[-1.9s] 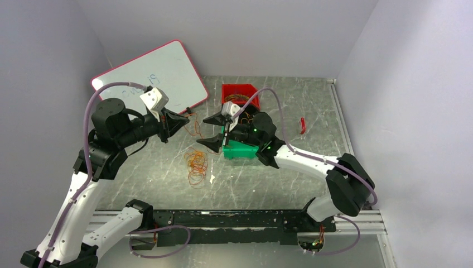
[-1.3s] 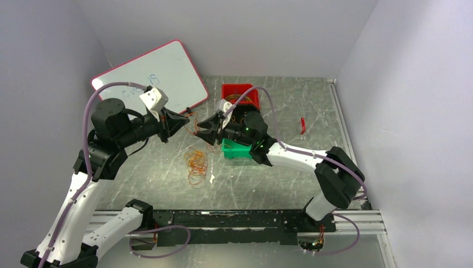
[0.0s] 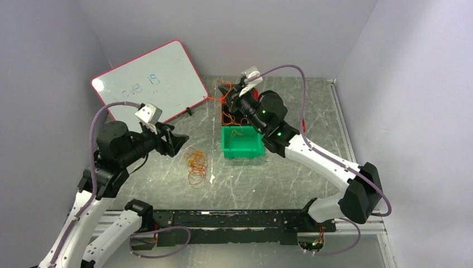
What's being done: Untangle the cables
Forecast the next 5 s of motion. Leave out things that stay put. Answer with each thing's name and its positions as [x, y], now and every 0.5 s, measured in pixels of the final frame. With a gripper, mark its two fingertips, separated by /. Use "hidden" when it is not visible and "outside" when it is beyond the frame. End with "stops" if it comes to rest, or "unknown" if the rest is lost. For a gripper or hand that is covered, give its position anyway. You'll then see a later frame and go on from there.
orange cable: [225, 104] [233, 115] [238, 124] [235, 132] [236, 135] [238, 140] stops
robot's left gripper: [175, 126]/[188, 135] [173, 127]/[188, 136] [174, 129]/[189, 137] [175, 130]/[189, 138] [175, 130]/[189, 138] [175, 130]/[189, 138] [175, 130]/[189, 137] [176, 133]/[190, 139] [177, 133]/[191, 139] [180, 132]/[194, 138] [183, 133]/[196, 138]
robot's right gripper: [220, 85]/[220, 85] [239, 96]/[240, 95] [237, 114]/[237, 114] [239, 129]/[239, 129] [242, 132]/[242, 132] [246, 140]/[248, 139] [242, 131]/[249, 125] [240, 134]/[247, 128] [238, 146]/[247, 138] [239, 152]/[252, 139] [240, 145]/[254, 134]

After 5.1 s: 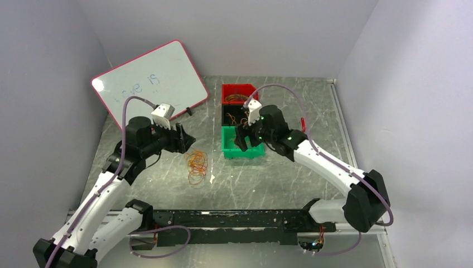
orange cable: [197, 167] [197, 167] [197, 167] [197, 166] [197, 165] [195, 157] [192, 148] [193, 148] [189, 145] [187, 141] [188, 144]
orange cable: [196, 166] [196, 166] [196, 166] [196, 166] [196, 165] [195, 160] [192, 155] [192, 155] [189, 151] stops
robot's left gripper: [181, 134]/[195, 138] [165, 137]/[180, 136] [163, 136]/[179, 136] [164, 137]/[179, 137] [164, 137]/[179, 137] [169, 134]/[185, 137] [177, 127]/[191, 132] [178, 124]/[192, 129] [187, 127]/[187, 127] stops
robot's right gripper: [235, 142]/[249, 131] [204, 148]/[214, 142] [198, 153]/[204, 150] [198, 153]/[202, 151] [201, 149]/[201, 149] [193, 127]/[193, 127] [190, 115]/[190, 115] [190, 118]/[190, 118] [200, 114]/[200, 114] [204, 119]/[214, 109] [189, 133]/[196, 118]

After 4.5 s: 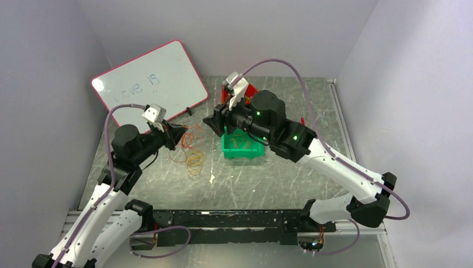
orange cable: [187, 141] [188, 145] [190, 149] [195, 149] [194, 162] [196, 148] [196, 133] [199, 126] [214, 119] [235, 114] [259, 108]
orange cable: [186, 148] [188, 151] [189, 154] [194, 157] [194, 167] [196, 160] [195, 157] stops
robot's left gripper: [187, 126]/[187, 127] [189, 129]/[189, 129] [192, 132]/[192, 132] [186, 131]/[195, 138] [185, 125]/[198, 135] [189, 134]/[197, 139] [190, 142]/[196, 143] [188, 150]/[188, 150] [185, 153]/[190, 153] [186, 154]/[187, 153] [186, 156]/[186, 156]
robot's right gripper: [203, 119]/[214, 109] [189, 133]/[196, 119] [193, 133]/[195, 127] [190, 129]/[191, 129] [188, 132]/[188, 131] [188, 123]/[189, 123] [195, 103]/[195, 103] [216, 90]/[216, 90] [240, 80]/[240, 79] [256, 72]/[256, 72] [306, 64]/[307, 63]

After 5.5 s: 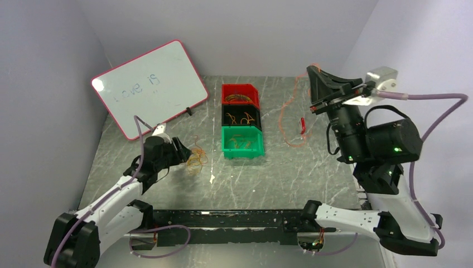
orange cable: [294, 115] [273, 118] [258, 122] [244, 126] [243, 130] [241, 137] [241, 140] stops
robot's left gripper: [182, 153]/[191, 151] [175, 139]/[189, 139] [176, 135]/[190, 136] [177, 135]/[190, 136] [177, 136]/[190, 137] [178, 136]/[191, 138] [180, 137]/[193, 138] stops
robot's right gripper: [309, 65]/[309, 65] [260, 82]/[261, 82] [260, 81]/[260, 81] [253, 94]/[253, 94] [247, 108]/[248, 108] [243, 119]/[243, 118] [239, 128]/[239, 128] [236, 137]/[236, 137] [231, 140]/[233, 138] [230, 134]/[236, 130] [234, 129]/[241, 125]

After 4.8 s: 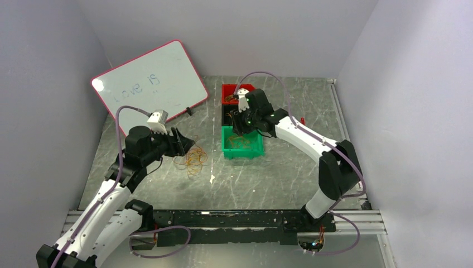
orange cable: [191, 158] [191, 158] [191, 158] [191, 158] [192, 157] [192, 155] [193, 151] [196, 149] [196, 147] [196, 143] [200, 136]
robot's left gripper: [182, 140]/[194, 141] [175, 139]/[187, 139] [168, 139]/[180, 140] [168, 140]/[180, 140] [168, 140]/[181, 140] [169, 140]/[182, 140] [171, 136]/[184, 138] [180, 135]/[191, 139] [187, 135]/[198, 140] [194, 137]/[201, 141] [197, 143]/[200, 145]
robot's right gripper: [233, 131]/[241, 127] [217, 133]/[224, 128] [199, 150]/[205, 146] [202, 153]/[207, 150] [203, 153]/[204, 152] [201, 146]/[201, 146] [201, 140]/[201, 140] [200, 131]/[200, 130] [199, 128]/[199, 128] [198, 125]/[199, 125] [199, 112]/[199, 112]

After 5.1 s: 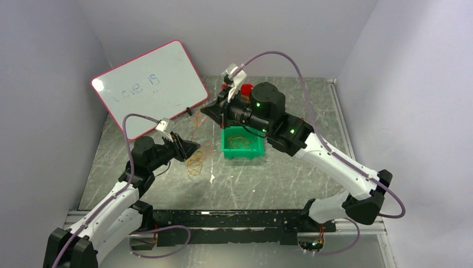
orange cable: [201, 134] [205, 122] [210, 109] [233, 112] [240, 117] [242, 115] [242, 110] [242, 111] [241, 117] [239, 127] [238, 133]
robot's left gripper: [197, 144]/[199, 145] [197, 145]/[199, 146] [194, 147]/[198, 148] [185, 140]/[190, 140] [183, 141]/[188, 141] stops
robot's right gripper: [201, 108]/[202, 108] [209, 96]/[209, 96] [219, 89]/[219, 89] [237, 88]/[237, 88] [247, 95]/[248, 94] [250, 94]/[250, 94] [252, 91]/[252, 91] [254, 86]/[254, 86] [248, 95]/[248, 95] [244, 108]/[244, 108] [247, 117]/[247, 117]

